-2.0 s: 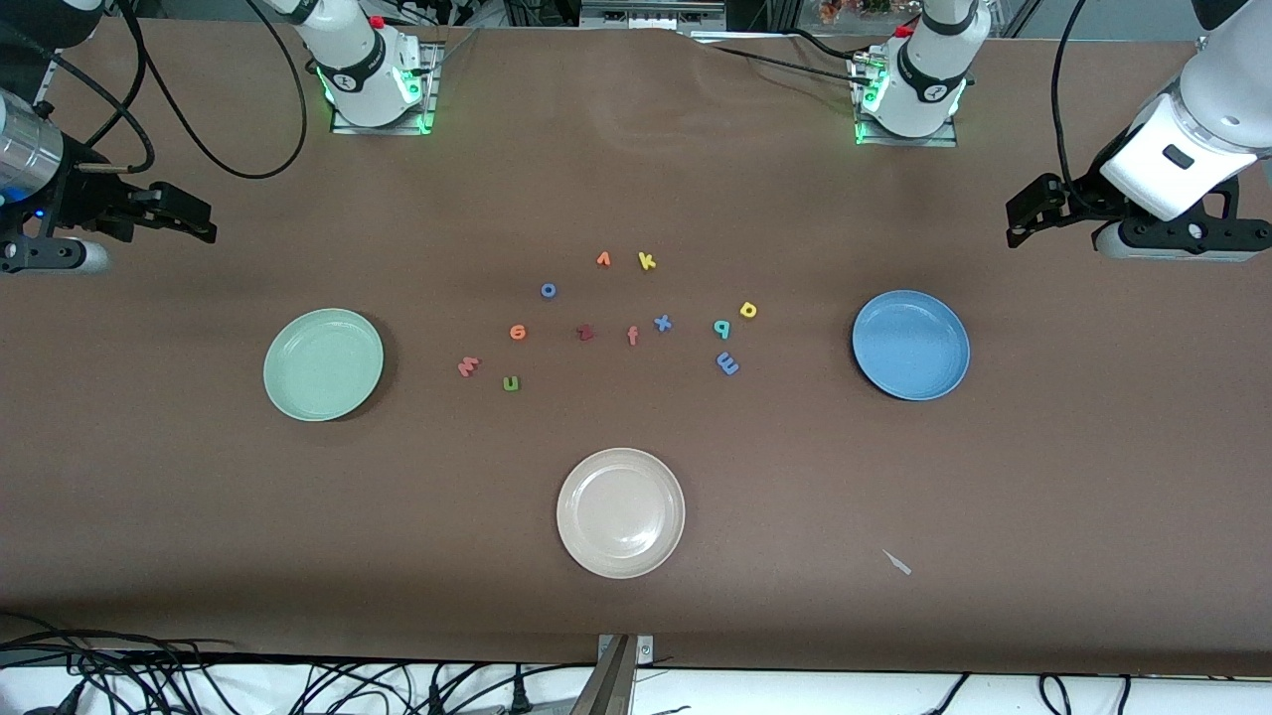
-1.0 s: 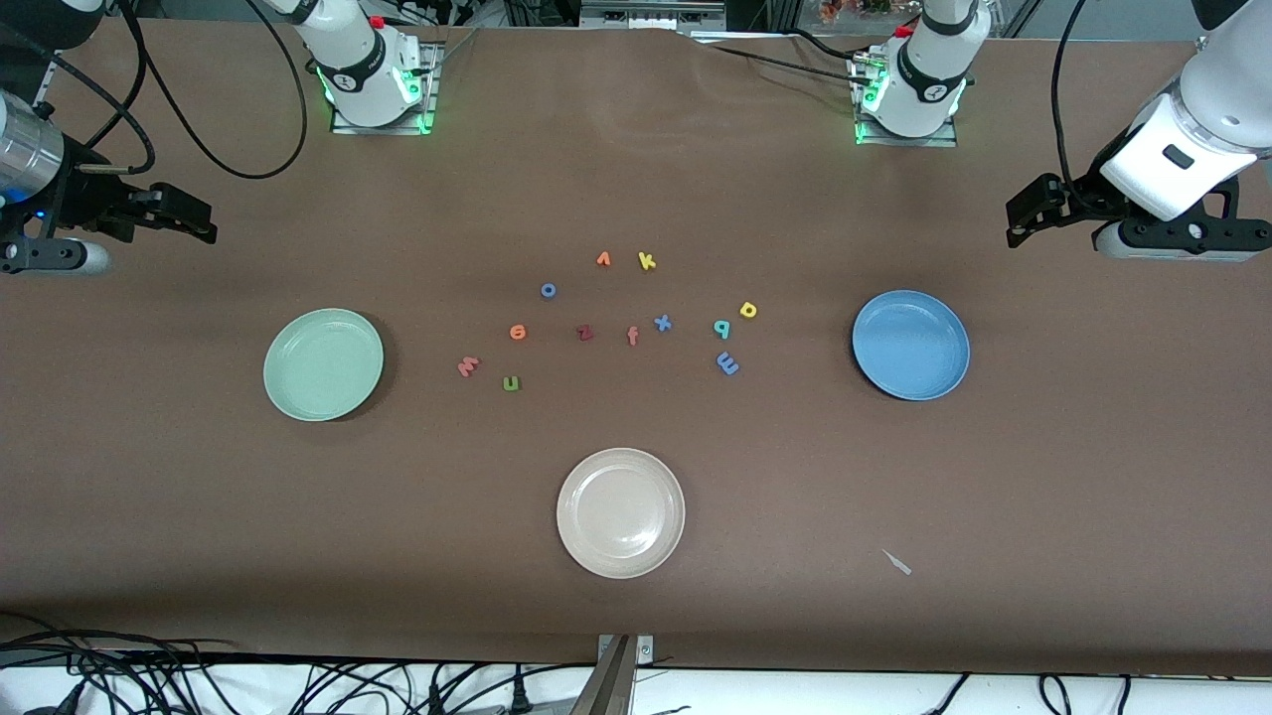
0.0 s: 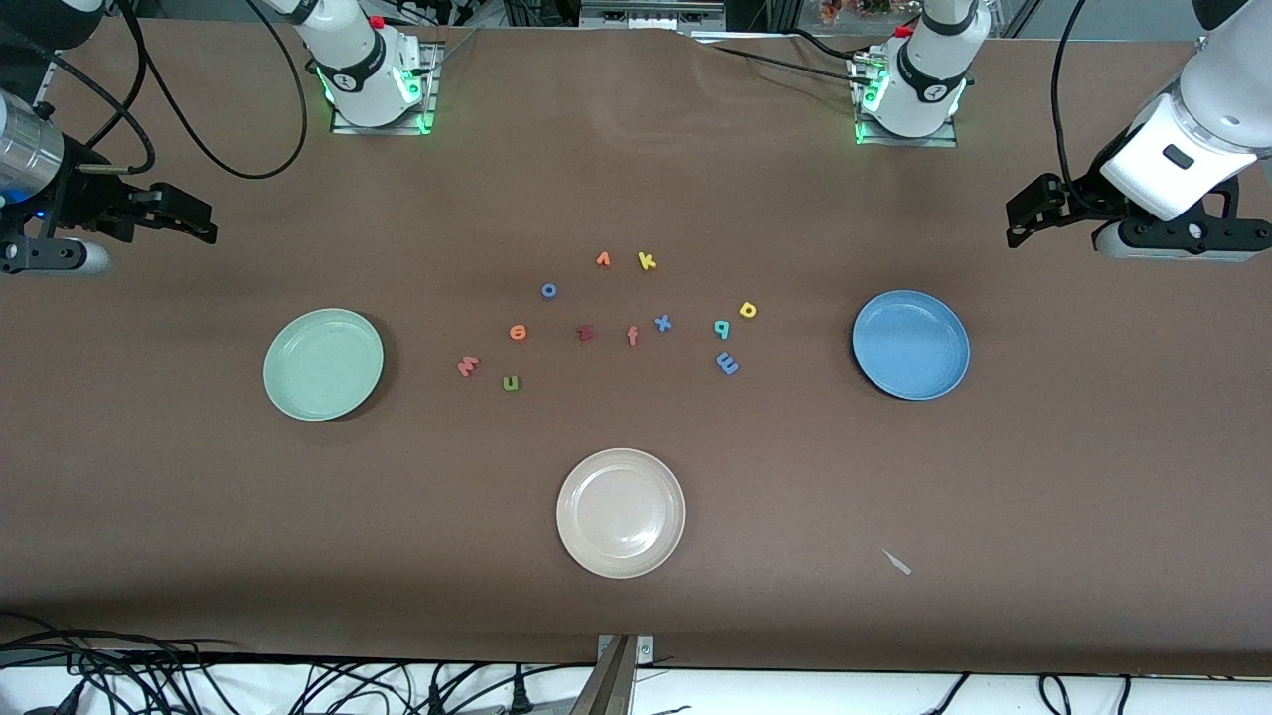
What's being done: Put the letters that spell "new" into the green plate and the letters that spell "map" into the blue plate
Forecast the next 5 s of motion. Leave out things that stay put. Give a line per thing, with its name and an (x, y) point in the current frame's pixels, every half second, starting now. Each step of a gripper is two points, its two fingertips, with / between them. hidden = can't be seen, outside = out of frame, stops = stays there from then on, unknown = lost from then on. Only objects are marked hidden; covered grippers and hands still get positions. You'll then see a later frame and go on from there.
robot's left gripper: (1012, 241)/(1090, 243) (1012, 241)/(1090, 243) (1012, 241)/(1090, 243) (1012, 241)/(1090, 243) (1012, 241)/(1090, 243) (1012, 241)/(1090, 243) (1012, 241)/(1090, 243) (1012, 241)/(1090, 243) (1007, 246)/(1084, 249) (973, 268)/(1044, 271) (880, 333)/(944, 342)
robot's right gripper: (135, 235)/(211, 236) (135, 235)/(211, 236) (136, 235)/(211, 236) (136, 235)/(211, 236) (136, 235)/(211, 236) (136, 235)/(212, 236) (137, 235)/(212, 236) (137, 235)/(212, 236) (139, 236)/(215, 236) (148, 239)/(223, 239) (226, 270)/(296, 265)

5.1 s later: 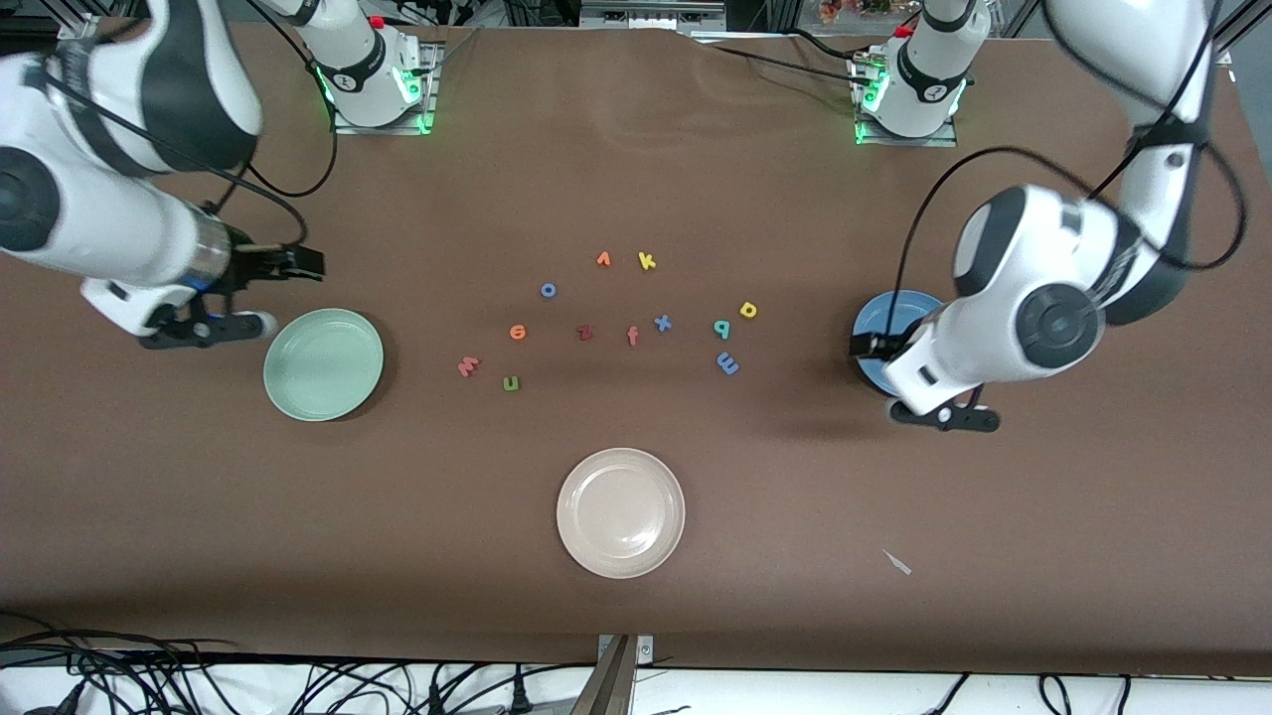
robot's left gripper: (861, 352)/(923, 358) (755, 368)/(810, 355) (721, 374)/(765, 346) (706, 369)/(743, 344) (710, 363)/(735, 347) (715, 361)/(730, 351) (717, 365)/(729, 357) (775, 353)/(789, 346) (846, 344)/(860, 337) (895, 350)/(910, 346) (863, 345)/(911, 333)
robot's right gripper: (248, 282)/(316, 275) (349, 320)/(412, 319) (413, 326)/(470, 331) (478, 339)/(526, 353) (493, 340)/(539, 354) (500, 337)/(538, 349) (506, 337)/(534, 346) (512, 338)/(528, 342) (513, 338)/(527, 342) (445, 352)/(460, 354) (369, 358)/(386, 359)

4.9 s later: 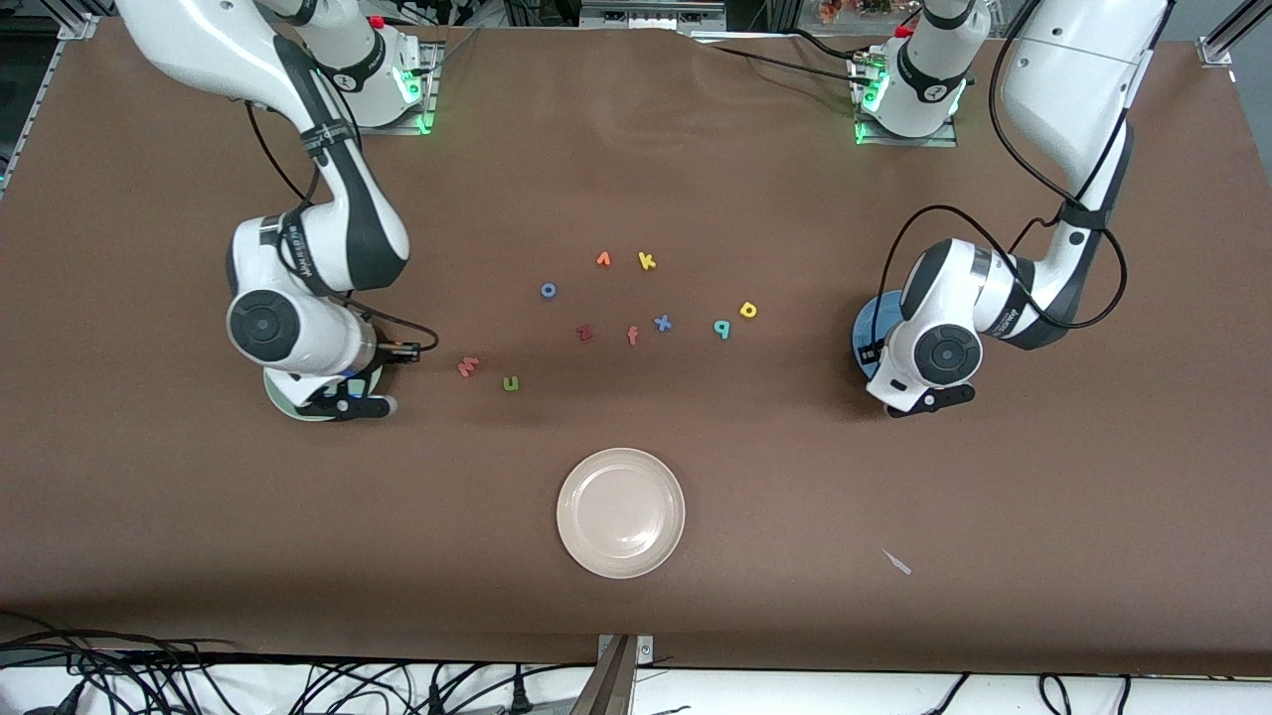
robot's left gripper: (874, 347)/(915, 336) (782, 331)/(836, 315) (709, 312)/(760, 307) (706, 319)/(740, 320) (709, 319)/(735, 320) (722, 322)/(722, 322) (720, 331)/(731, 331) (700, 331)/(742, 331) (708, 338)/(743, 340) (711, 339)/(735, 341) (720, 340)/(738, 341)
robot's right gripper: (383, 357)/(400, 358) (323, 358)/(340, 359) (316, 366)/(332, 368) (311, 368)/(361, 374) (377, 367)/(428, 378) (426, 372)/(467, 400) (443, 360)/(479, 391) (445, 355)/(481, 386) (462, 364)/(477, 376) (466, 363)/(477, 372) (402, 360)/(416, 366)

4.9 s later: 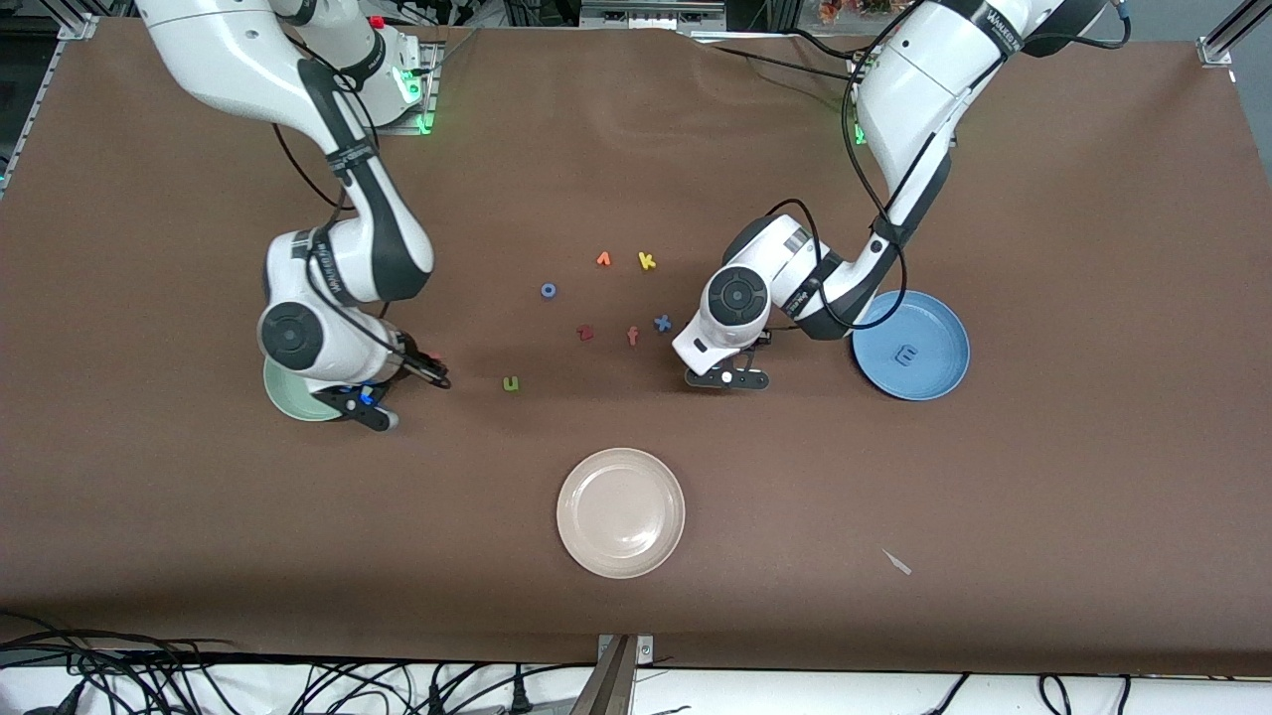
robot's left gripper: (716, 341)/(735, 342) (788, 335)/(809, 336) (905, 328)/(926, 331) (904, 327)/(936, 332) (874, 280)/(934, 296) (899, 241)/(971, 254) (908, 275)/(978, 288) (858, 277)/(927, 266) (781, 311)/(831, 275) (755, 329)/(793, 288) (739, 329)/(768, 289)
robot's right gripper: (421, 360)/(434, 367) (353, 361)/(367, 365) (325, 359)/(352, 365) (340, 357)/(392, 371) (405, 355)/(455, 369) (449, 362)/(501, 370) (463, 369)/(515, 368) (474, 377)/(525, 379) (485, 380)/(530, 381) (497, 380)/(525, 380) (507, 385)/(521, 386)

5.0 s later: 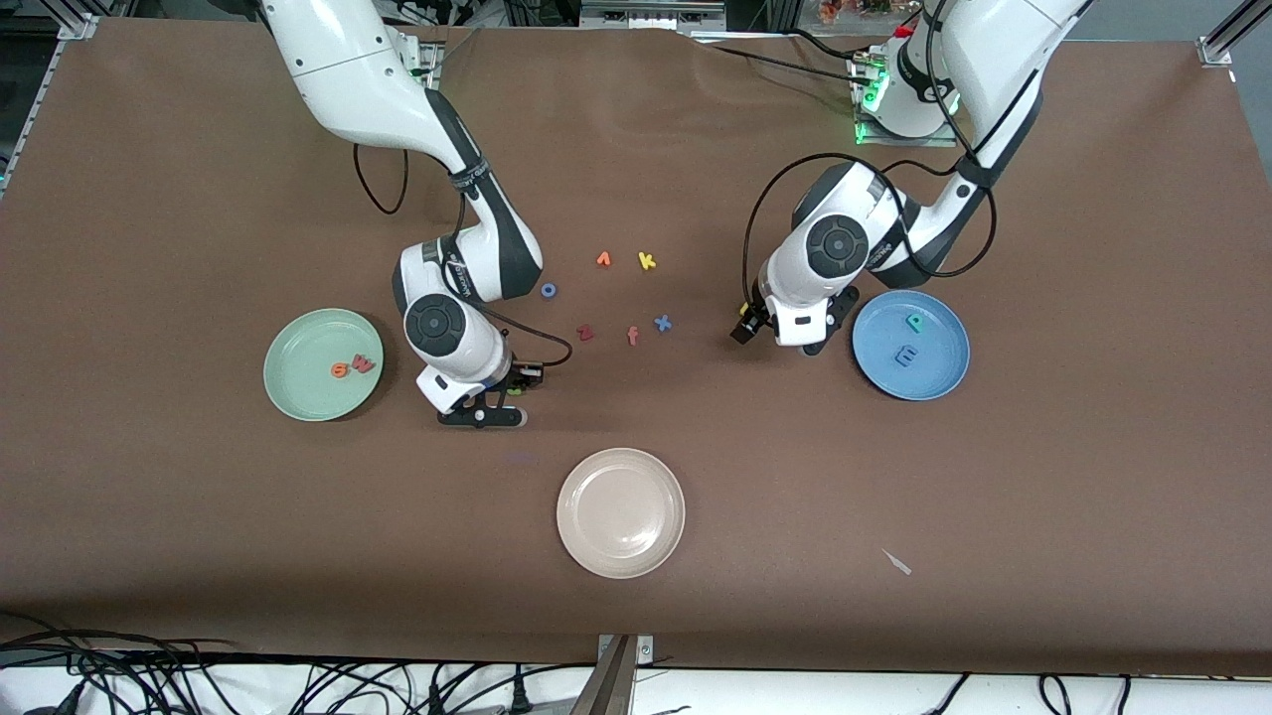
green letter n: (513, 387) hidden hidden hidden (352, 373) (352, 373) hidden (352, 373) hidden (352, 373) (352, 373)
yellow letter a: (747, 310) hidden hidden hidden hidden hidden hidden hidden (886, 358) stops
robot's left gripper: (740, 329)/(770, 290) (725, 325)/(751, 290) (729, 319)/(742, 300) (732, 316)/(739, 306) (736, 324)/(751, 306) (741, 323)/(751, 311) (767, 319)/(778, 306) (873, 325)/(888, 315) (893, 333)/(926, 314) (928, 340)/(989, 315) (970, 323)/(1047, 328)
robot's right gripper: (506, 384)/(520, 385) (471, 385)/(486, 383) (366, 372)/(382, 368) (328, 352)/(343, 350) (321, 354)/(345, 351) (302, 360)/(356, 354) (328, 362)/(384, 357) (359, 344)/(417, 342) (362, 318)/(426, 312) (338, 296)/(407, 282) (243, 261)/(317, 250)

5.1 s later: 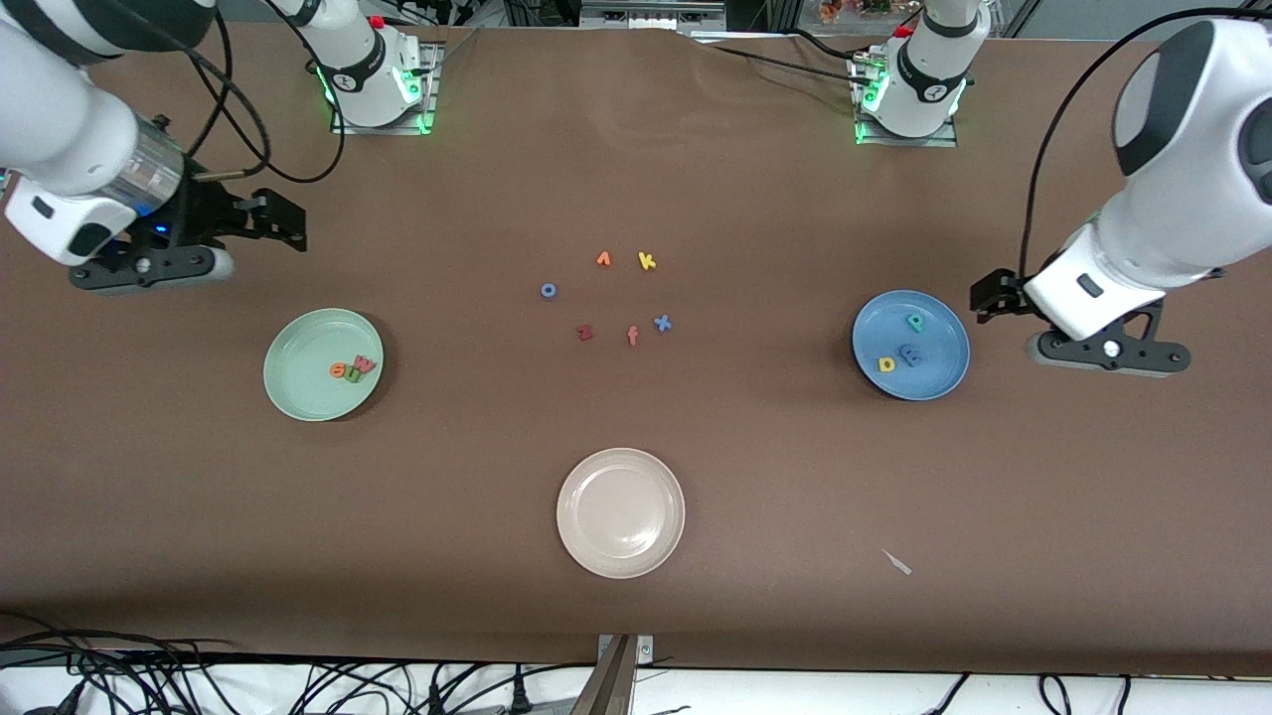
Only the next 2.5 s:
robot's left gripper: (983, 315)/(1062, 324) (985, 300)/(1064, 309) (1024, 251)/(1105, 255) (1020, 251)/(1101, 256) stops
robot's right gripper: (224, 253)/(299, 244) (142, 228)/(225, 228) (126, 222)/(207, 228) (126, 232)/(204, 240) stops

